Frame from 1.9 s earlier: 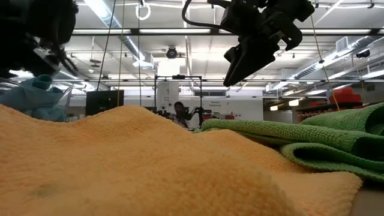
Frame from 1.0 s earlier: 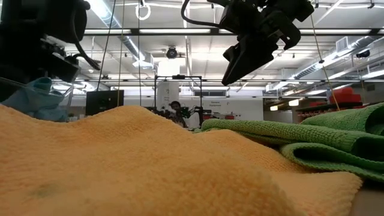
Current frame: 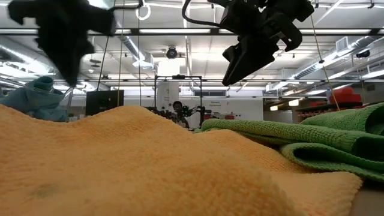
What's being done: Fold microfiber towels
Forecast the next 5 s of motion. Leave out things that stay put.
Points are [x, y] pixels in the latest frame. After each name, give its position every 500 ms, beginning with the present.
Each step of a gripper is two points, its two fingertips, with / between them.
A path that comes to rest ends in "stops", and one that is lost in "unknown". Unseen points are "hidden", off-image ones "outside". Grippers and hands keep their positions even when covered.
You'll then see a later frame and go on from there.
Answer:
orange microfiber towel: [153, 165] [153, 165] [153, 165] [153, 165] [153, 165] [152, 160] [151, 151] [150, 142] [159, 116] [165, 98] [169, 92]
green microfiber towel: [318, 143] [318, 143] [318, 143] [318, 143] [318, 143] [318, 143] [318, 143] [318, 143] [322, 139] [324, 133] [323, 123]
robot's left gripper: [71, 87]/[68, 87] [183, 27]/[183, 26] [176, 59]/[175, 58] [175, 56]/[174, 55] [174, 61]/[172, 58] [137, 94]/[126, 87] [155, 116]/[119, 116] [162, 108]/[157, 108] outside outside outside
robot's right gripper: [230, 83]/[225, 84] [241, 94]/[235, 96] [222, 78]/[218, 82] [238, 50]/[230, 58] [255, 21]/[244, 33] [256, 21]/[246, 33] [255, 21]/[245, 33] [251, 21]/[242, 33] [248, 24]/[240, 35] [232, 20]/[227, 31] [204, 29]/[201, 48]

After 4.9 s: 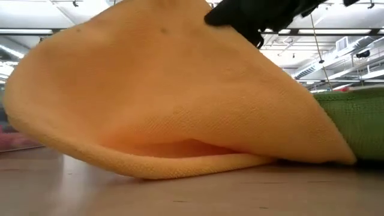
orange microfiber towel: [165, 95] [183, 81] [163, 54] [189, 65] [211, 77] [214, 95] [218, 113] [222, 125] [228, 132] [225, 133] [223, 134]
green microfiber towel: [324, 126] [318, 109] [300, 144] [303, 143] [306, 142] [303, 143] [301, 144] stops
robot's left gripper: outside outside outside outside [178, 19]/[178, 19] [186, 41]/[186, 41] [181, 70]/[181, 70] [177, 97]/[169, 95] [179, 97]/[170, 93] [182, 134]/[181, 135] [166, 138]/[166, 139]
robot's right gripper: [206, 25]/[202, 44] [203, 33]/[201, 50] [194, 55]/[195, 61] [230, 66]/[230, 66] [249, 51]/[249, 51] [246, 72]/[246, 72] [252, 94]/[252, 94] [287, 108]/[280, 108] [285, 86]/[277, 87] [263, 102]/[260, 102] [260, 114]/[257, 113]

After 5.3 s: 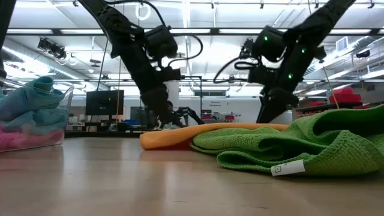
robot's left gripper: [170, 122]/[170, 123] [184, 114]/[184, 115] [189, 110]/[189, 110] [187, 112]/[187, 112] [187, 112]/[187, 112] [187, 112]/[188, 112] [187, 112]/[188, 112] [186, 113]/[186, 114] [186, 113]/[186, 114] [178, 119]/[180, 119] [171, 135]/[176, 133]
robot's right gripper: [259, 128]/[258, 126] [269, 141]/[268, 139] [265, 135]/[266, 132] [253, 125]/[253, 125] [263, 136]/[264, 137] [271, 138]/[273, 140] [269, 138]/[270, 139] [269, 131]/[269, 132] [278, 133]/[278, 133] stops

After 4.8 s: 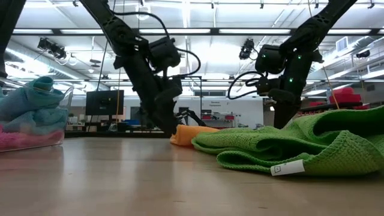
robot's left gripper: [171, 134]/[176, 132] [174, 134]/[177, 133] [176, 133]/[180, 131] [175, 138]/[178, 137] [182, 137]/[183, 137] [180, 129]/[181, 129] [180, 129]/[181, 129] [181, 129]/[181, 129] [180, 126]/[180, 126] stops
robot's right gripper: [276, 132]/[277, 132] [275, 132]/[276, 132] [275, 132]/[276, 132] [275, 132]/[276, 132] [275, 132]/[275, 132] [275, 131]/[276, 131] [273, 133]/[273, 133] [273, 137]/[273, 137] [269, 130]/[269, 130] [270, 130]/[270, 130] [263, 127]/[263, 127]

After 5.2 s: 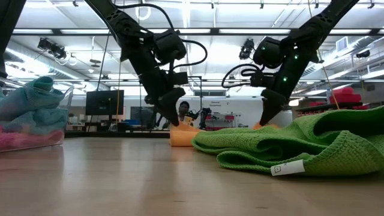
robot's left gripper: [177, 124]/[178, 124] [175, 125]/[176, 125] [173, 131]/[174, 132] [172, 131]/[174, 132] [176, 124]/[179, 127] [180, 140]/[182, 142] [176, 141]/[177, 142] [185, 132]/[187, 133] [188, 129]/[184, 134] [185, 140]/[177, 147] [184, 144]/[182, 145]
robot's right gripper: [262, 125]/[262, 125] [264, 124]/[264, 124] [264, 124]/[264, 124] [270, 127]/[272, 125] [275, 130]/[277, 128] [266, 128]/[265, 128] [278, 141]/[275, 140] [268, 134]/[267, 131] [259, 126]/[260, 123] [249, 120]/[249, 119] [234, 103]/[234, 103]

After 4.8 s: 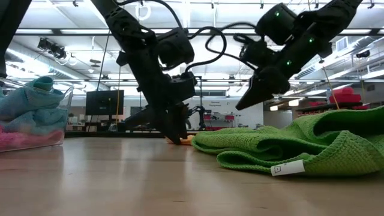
orange microfiber towel: [224, 139] [224, 137] [223, 135] [223, 134] [222, 134] [221, 133] [219, 132] [218, 130] [214, 129] [210, 128] [209, 127]
robot's left gripper: [184, 142]/[178, 148] [182, 139]/[182, 139] [191, 122]/[191, 122] [190, 123]/[189, 123] [188, 123]/[188, 123] [180, 134]/[179, 135] [187, 134]/[180, 138] [185, 140]/[181, 145] [178, 139]/[177, 139] [166, 134]/[165, 135] [188, 117]/[187, 118]
robot's right gripper: [237, 109]/[237, 108] [235, 99]/[234, 100] [229, 117]/[228, 116] [219, 146]/[216, 135] [219, 147]/[218, 142] [223, 138]/[223, 137] [227, 122]/[227, 122] [227, 122]/[227, 122] [230, 121]/[230, 122] [245, 112]/[242, 114] [249, 116]/[248, 117]

